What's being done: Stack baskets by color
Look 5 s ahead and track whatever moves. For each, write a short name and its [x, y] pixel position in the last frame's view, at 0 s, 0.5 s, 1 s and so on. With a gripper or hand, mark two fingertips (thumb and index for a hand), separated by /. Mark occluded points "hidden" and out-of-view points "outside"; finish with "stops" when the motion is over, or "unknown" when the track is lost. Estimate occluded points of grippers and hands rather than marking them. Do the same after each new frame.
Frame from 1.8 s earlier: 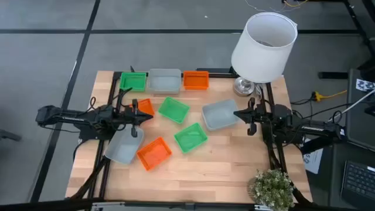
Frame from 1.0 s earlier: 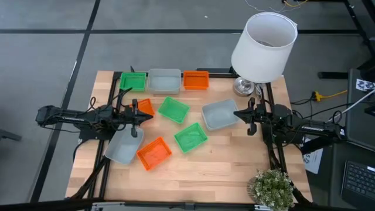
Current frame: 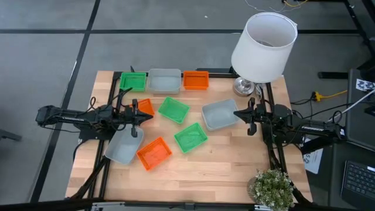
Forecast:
robot's right gripper: [234, 113]/[234, 113] [234, 115]/[234, 115] [234, 115]/[234, 115] [234, 118]/[234, 117] [234, 125]/[234, 125] [234, 125]/[234, 125] [234, 122]/[234, 122] [234, 119]/[234, 118] [234, 117]/[234, 116] [240, 106]/[240, 106] [241, 103]/[241, 103]

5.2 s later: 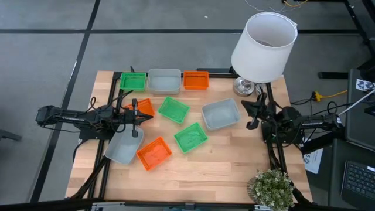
green plastic basket: [174, 110] [174, 110] [174, 110] [174, 110] [174, 110] [174, 110] [174, 110] [174, 110] [173, 110] [156, 94] [139, 78]
robot's left gripper: [153, 117]/[153, 117] [153, 117]/[153, 117] [153, 118]/[153, 118] [153, 118]/[153, 118] [162, 119]/[162, 119] [180, 121]/[180, 121] [174, 116]/[173, 121] [172, 117]/[171, 121] [171, 117]/[171, 120] [167, 102]/[167, 102] [140, 91]/[140, 91]
robot's right gripper: [241, 102]/[242, 101] [245, 107]/[245, 107] [239, 119]/[238, 114] [223, 123]/[224, 119] [219, 122]/[219, 118] stops

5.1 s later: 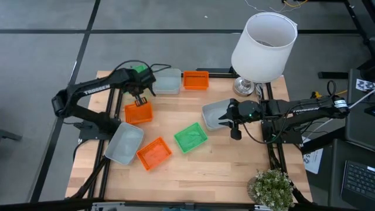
orange plastic basket: [139, 113] [139, 113] [139, 113] [139, 113] [139, 113] [139, 113] [139, 113] [151, 113] [172, 114] [176, 114] [187, 108]
robot's left gripper: [138, 89]/[138, 89] [134, 86]/[134, 86] [133, 85]/[133, 85] [132, 83]/[133, 85] [131, 82]/[132, 84] [138, 98]/[139, 100] [140, 107]/[141, 109] [157, 112]/[157, 114] [175, 108]/[175, 110] [151, 115]/[151, 117] [176, 109]/[176, 112]

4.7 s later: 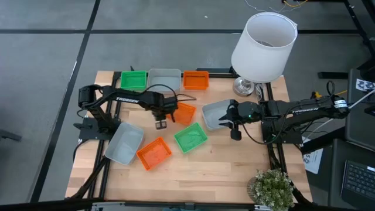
orange plastic basket: [181, 113] [192, 104] [192, 104] [192, 104] [192, 104] [191, 102] [191, 90] [195, 76] stops
robot's left gripper: [164, 114]/[164, 116] [173, 111]/[174, 113] [157, 112]/[158, 115] [145, 105]/[146, 108] [147, 106]/[148, 109] stops
robot's right gripper: [219, 125]/[219, 121] [217, 120]/[217, 116] [201, 119]/[201, 115] [190, 116]/[190, 112] [192, 114]/[192, 110] [195, 113]/[195, 112] [194, 102]/[194, 102] [199, 84]/[199, 84] stops

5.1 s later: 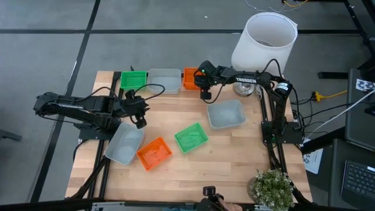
gray plastic basket: [226, 114] [226, 114] [226, 114] [226, 114] [226, 114] [220, 108] [193, 80] [172, 54] [167, 55] [166, 66] [165, 72]
hand on the right: [220, 207]/[219, 199] [219, 206]/[219, 198] outside outside outside outside outside [180, 207]/[180, 202] [182, 207]/[182, 202] outside outside
robot's right gripper: [198, 86]/[198, 85] [198, 86]/[198, 83] [202, 93]/[202, 90] [226, 118]/[226, 115] [229, 130]/[229, 127] [228, 128]/[228, 127] [203, 103]/[203, 103] [168, 62]/[168, 62] [167, 77]/[167, 77] [167, 80]/[167, 79] [167, 81]/[168, 77]

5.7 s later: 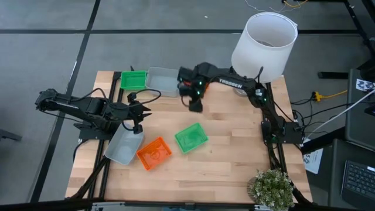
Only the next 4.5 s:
green plastic basket: [190, 138] [190, 138] [187, 132] [172, 113] [171, 114] [165, 114] [155, 115] stops
robot's left gripper: [152, 110]/[152, 113] [152, 110]/[152, 113] [152, 110]/[152, 113] [152, 110]/[152, 113] [152, 110]/[152, 113] [152, 110]/[152, 113] [152, 112]/[153, 115] [161, 112]/[162, 115] [156, 106]/[157, 109] [153, 103]/[155, 106]
robot's right gripper: [193, 110]/[193, 106] [193, 141]/[191, 136] [188, 131]/[187, 126] [156, 107]/[157, 103] [183, 107]/[184, 103] [176, 121]/[177, 116] [176, 118]/[178, 114] [211, 97]/[214, 92] [237, 94]/[241, 91] [233, 102]/[237, 99]

